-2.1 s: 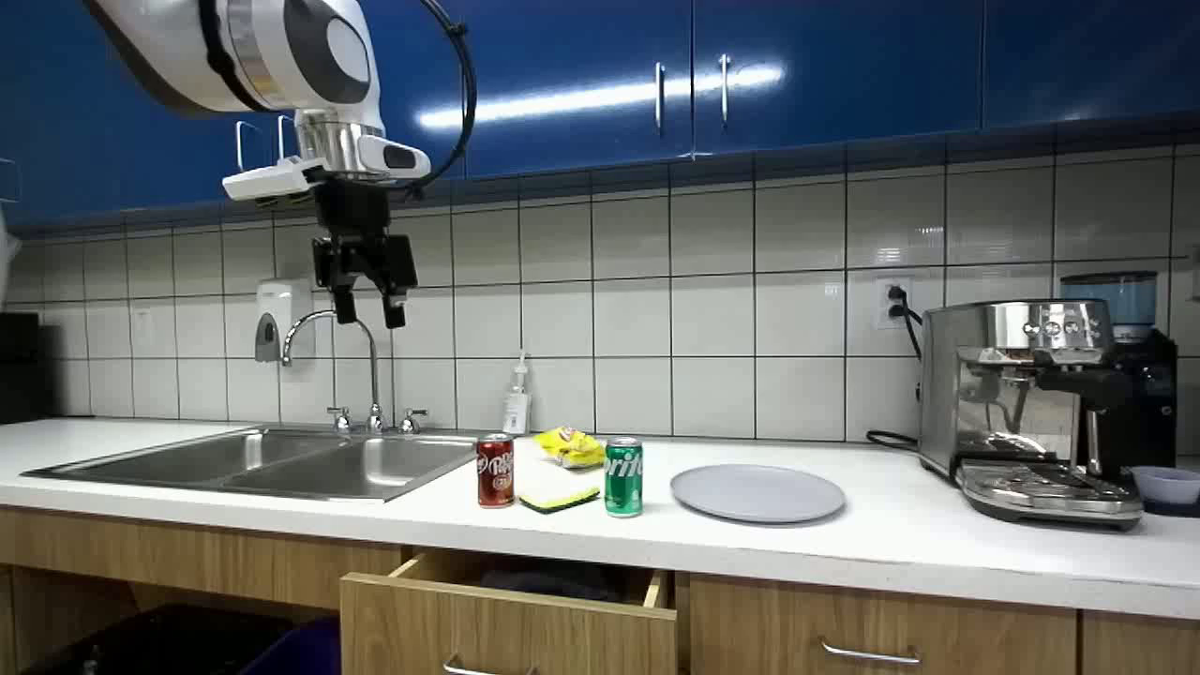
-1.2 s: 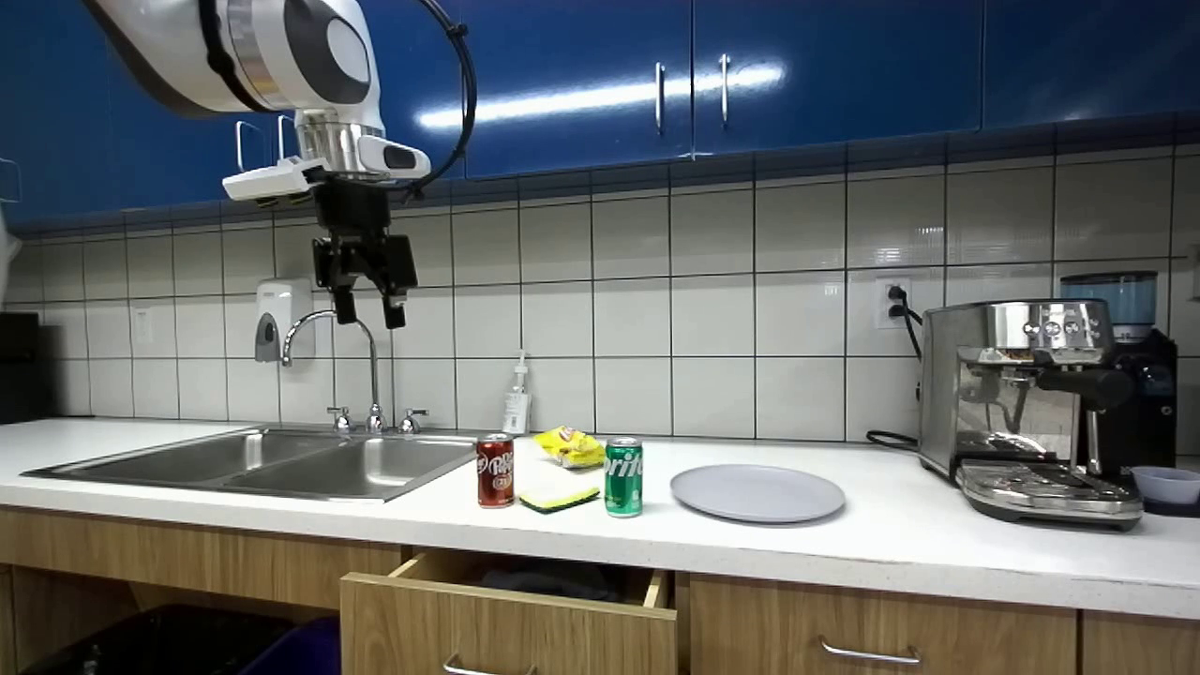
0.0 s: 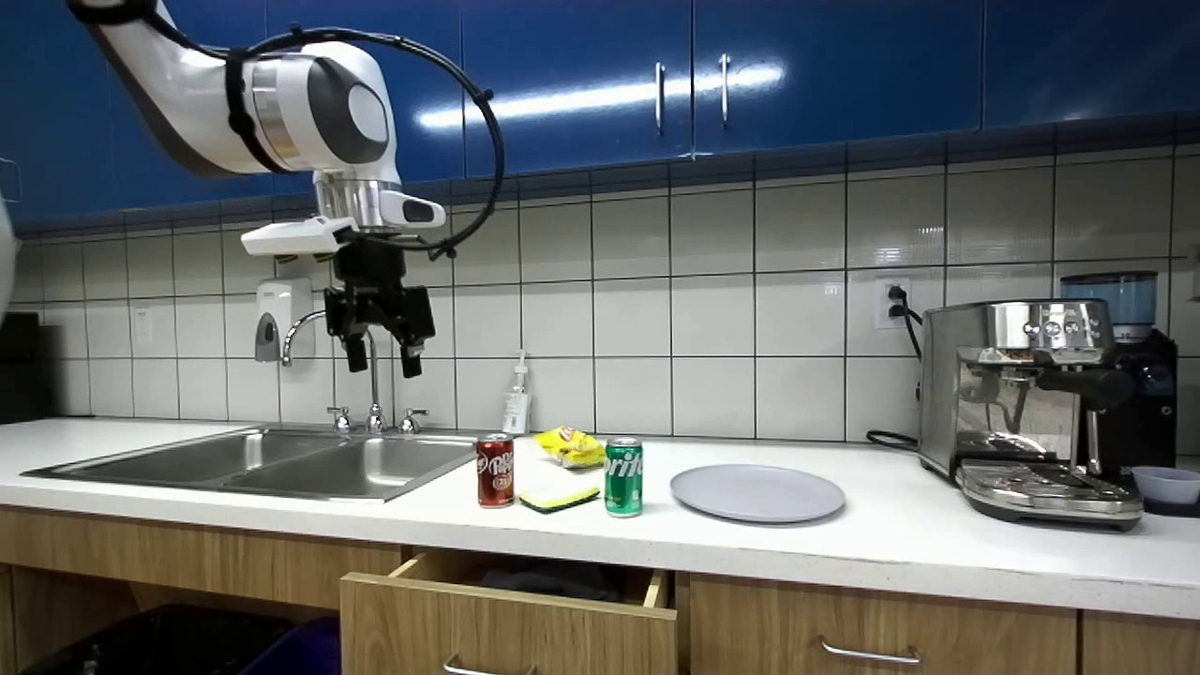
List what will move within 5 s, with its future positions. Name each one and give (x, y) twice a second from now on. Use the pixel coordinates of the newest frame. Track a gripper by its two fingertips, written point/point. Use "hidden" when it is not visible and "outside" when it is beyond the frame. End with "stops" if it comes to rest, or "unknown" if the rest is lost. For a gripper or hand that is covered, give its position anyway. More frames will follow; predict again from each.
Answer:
gripper: (414, 375)/(361, 371) (445, 426)/(388, 425) (486, 476)/(427, 478) (504, 509)/(446, 510) (505, 508)/(446, 509) (505, 508)/(446, 509) (505, 514)/(446, 514) (517, 547)/(458, 544) (521, 560)/(461, 557) (521, 569)/(461, 566) (517, 585)/(456, 581)

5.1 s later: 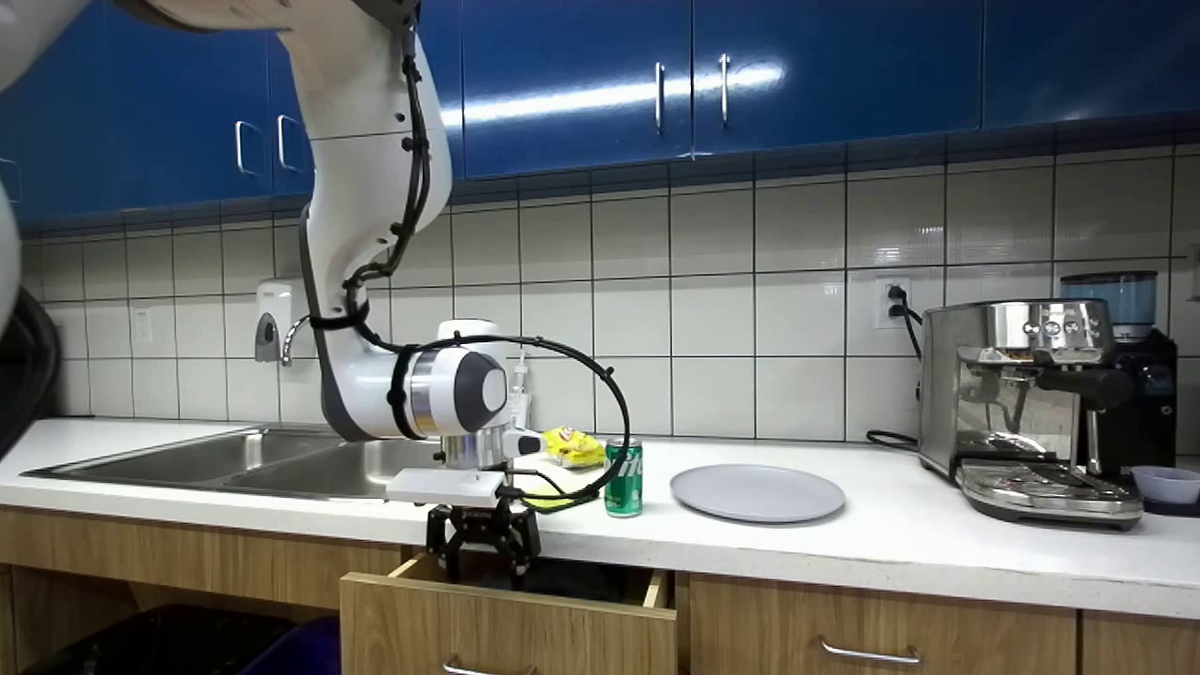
wooden drawer: (510, 617) (509, 618) (507, 620) (502, 624) (495, 628) (489, 632) (483, 636) stops
dark grey cloth: (551, 589) (550, 590) (547, 592) (541, 598) (535, 607) (528, 616) (522, 625) stops
gripper: (515, 589)/(455, 586) (509, 598)/(448, 594) (506, 603)/(443, 600) (499, 613)/(435, 608) (479, 637)/(413, 629) (455, 662)/(385, 652) (460, 630)/(395, 617) (487, 558)/(430, 546) (495, 542)/(439, 531) (501, 534)/(445, 525) (518, 487)/(463, 482)

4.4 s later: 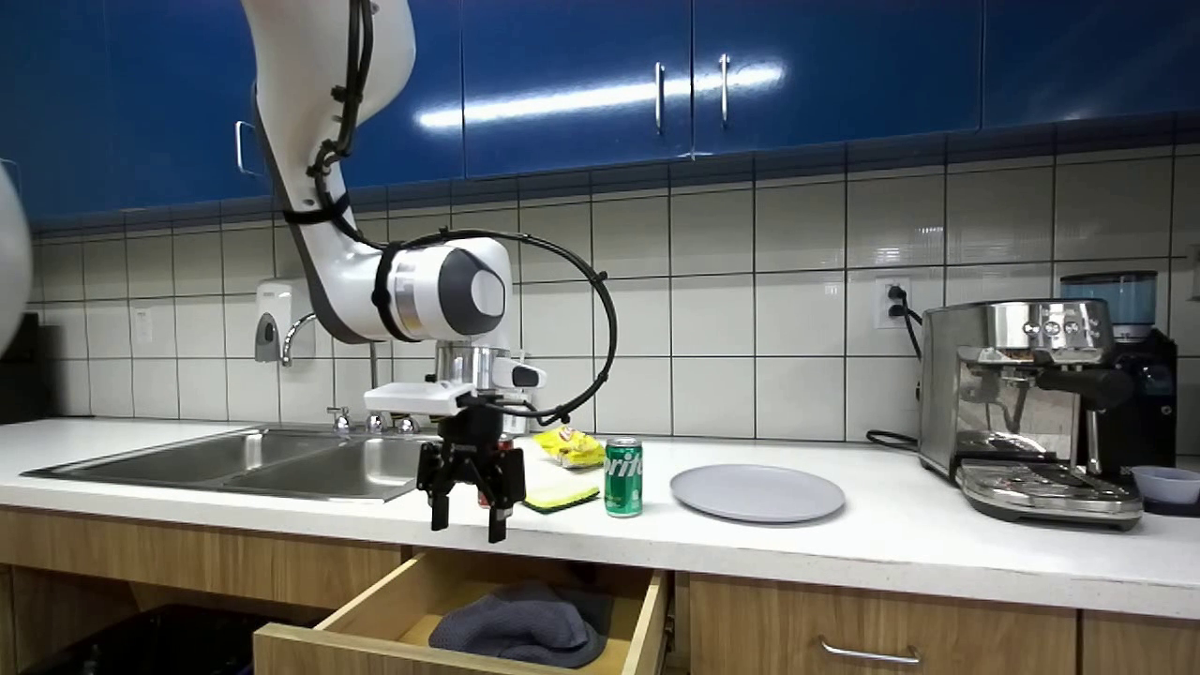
gripper: (497, 541)/(441, 530) (517, 495)/(462, 489) (515, 461)/(461, 457) (515, 435)/(462, 431) (517, 426)/(467, 422) (519, 434)/(471, 431) (518, 449)/(470, 446) (518, 459)/(470, 456) (512, 464)/(478, 462) (510, 464)/(478, 462) (503, 452)/(469, 451)

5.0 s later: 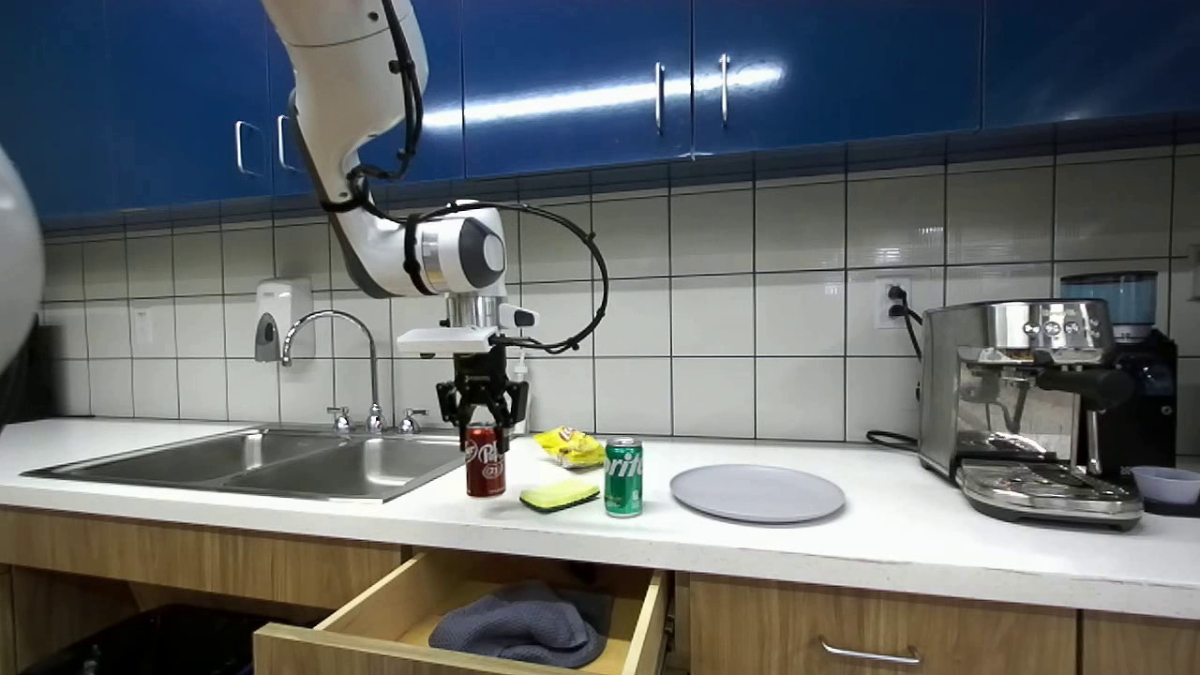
red Dr Pepper can: (484, 459) (476, 474) (469, 494) (472, 540) (473, 574) (474, 604) (471, 626) (464, 633) (452, 639) (444, 647) (445, 649)
gripper: (503, 452)/(469, 451) (492, 453)/(454, 452) (491, 484)/(451, 483) (495, 526)/(453, 524) (496, 562)/(453, 559) (498, 595)/(457, 590) (496, 622)/(454, 617) (487, 626)/(445, 622) (476, 630)/(433, 626) (470, 644)/(426, 641) (471, 643)/(427, 640)

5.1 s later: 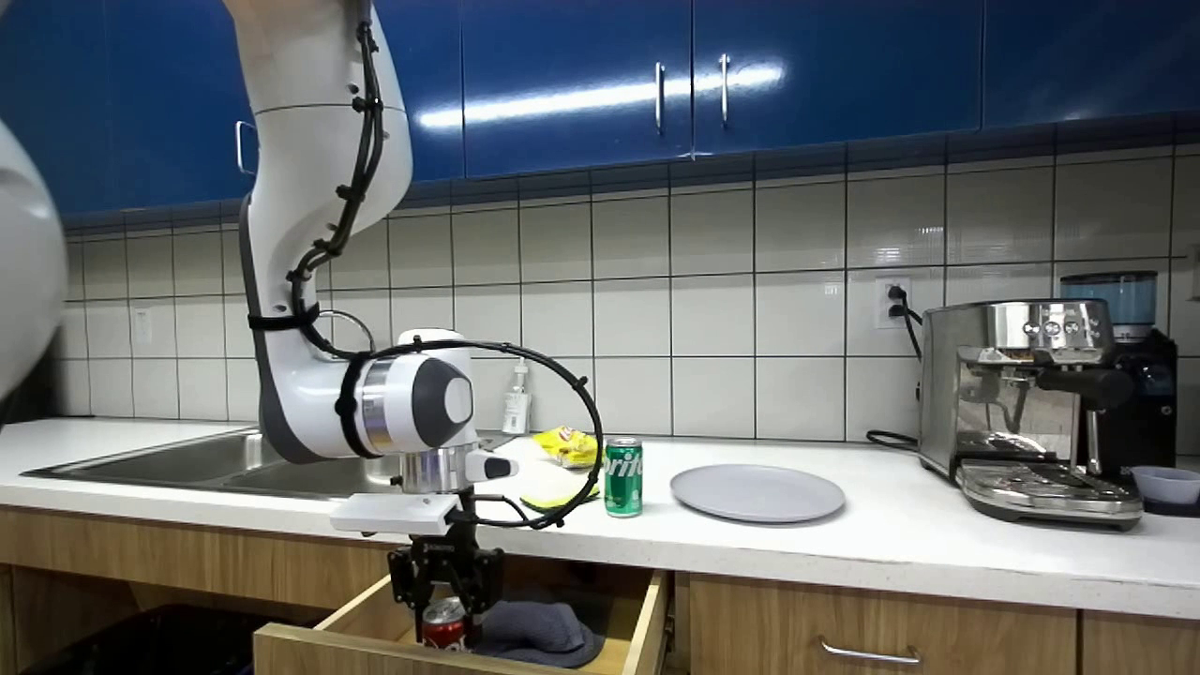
gripper: (474, 642)/(426, 639) (487, 627)/(421, 625) (500, 575)/(435, 575) (528, 524)/(469, 522) (548, 490)/(494, 488) (565, 468)/(517, 465) (580, 452)/(536, 445) (597, 452)/(555, 443) (612, 463)/(572, 453) (632, 458)/(592, 447) (643, 464)/(603, 453)

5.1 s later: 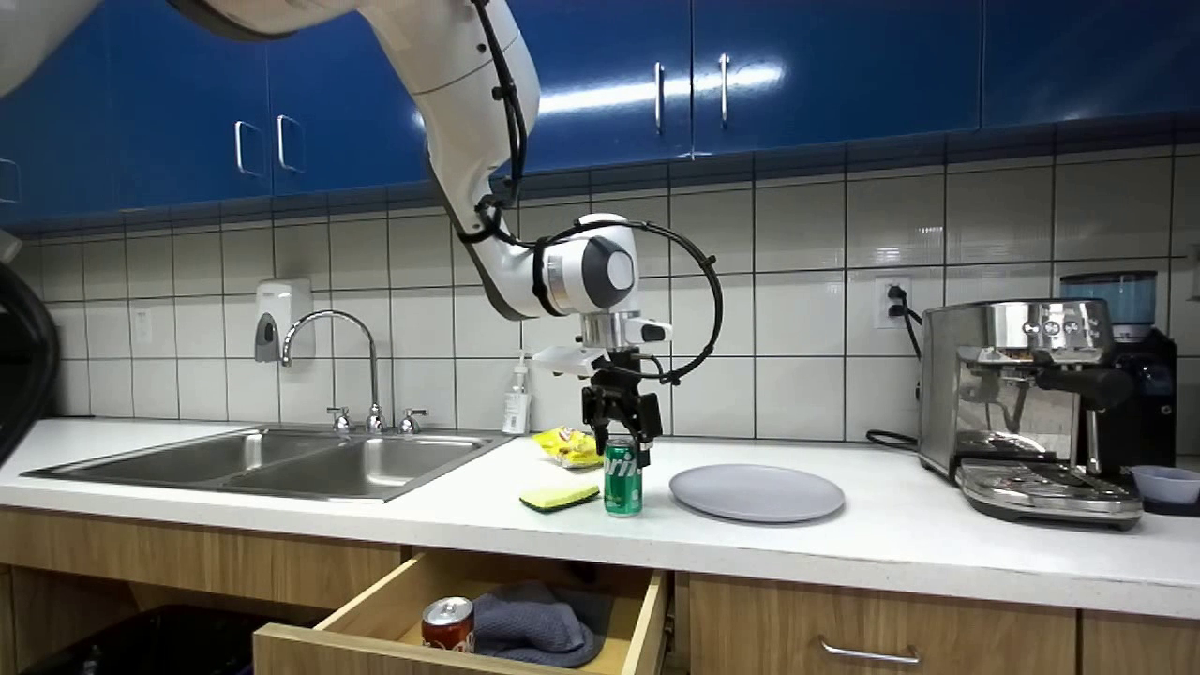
green Sprite can: (623, 476) (621, 476) (619, 476) (610, 477) (593, 481) (568, 506) (553, 541) (550, 576) (546, 611) (539, 635) (536, 649)
gripper: (644, 467)/(604, 456) (643, 471)/(607, 461) (637, 471)/(610, 464) (633, 471)/(604, 464) (615, 476)/(583, 468) (589, 497)/(555, 488) (576, 532)/(540, 521) (576, 569)/(540, 556) (570, 609)/(535, 593) (558, 635)/(524, 617) (559, 652)/(525, 633)

